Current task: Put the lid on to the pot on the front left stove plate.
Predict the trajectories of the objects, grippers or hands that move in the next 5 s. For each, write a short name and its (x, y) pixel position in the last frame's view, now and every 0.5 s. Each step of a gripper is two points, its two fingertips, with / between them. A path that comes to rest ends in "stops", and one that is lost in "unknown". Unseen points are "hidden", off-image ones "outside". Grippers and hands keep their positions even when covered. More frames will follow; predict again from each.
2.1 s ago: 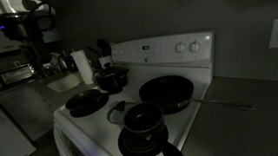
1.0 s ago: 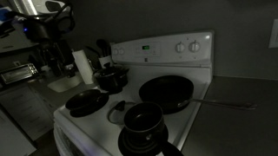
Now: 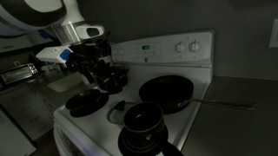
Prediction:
gripper: (108, 86)/(94, 83) (111, 86)/(95, 85) (118, 95)/(102, 93) (120, 104)/(105, 102) (122, 112)/(106, 108) (125, 116)/(109, 112) (130, 111)/(114, 108) (134, 107)/(118, 106) (130, 103)/(115, 102) (129, 109)/(114, 106) (126, 110)/(117, 108)

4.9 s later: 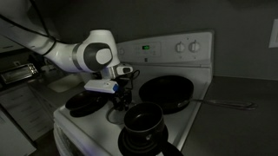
glass lid with black knob: (122, 113) (122, 112) (119, 102) (115, 90) (118, 90) (123, 96) (131, 103) (142, 108) (144, 110) (141, 110) (139, 112)
gripper: (127, 110)/(117, 108) (125, 109)/(119, 108) (122, 103)/(116, 102) (117, 86)/(111, 86) (119, 83)/(113, 83) (124, 91)/(118, 90) (135, 100)/(130, 98) (144, 103)/(139, 100) (144, 105)/(139, 101) (141, 106)/(137, 101) (138, 109)/(135, 103)

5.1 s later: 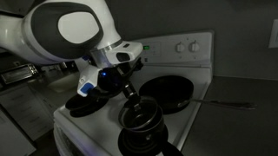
glass lid with black knob: (138, 113) (137, 108) (140, 107) (146, 110) (144, 112) (139, 115) (136, 117) (135, 118) stops
small black saucepan: (145, 123) (145, 123) (145, 123) (145, 123) (143, 124) (141, 126) (139, 127) stops
gripper: (138, 109)/(134, 103) (137, 104)/(133, 99) (140, 104)/(136, 98) (148, 107)/(143, 101) (146, 109)/(142, 103) (143, 112)/(138, 105) (136, 116)/(132, 109) (137, 117)/(133, 111) (136, 117)/(130, 108) (139, 121)/(129, 108) (136, 108)/(126, 99)

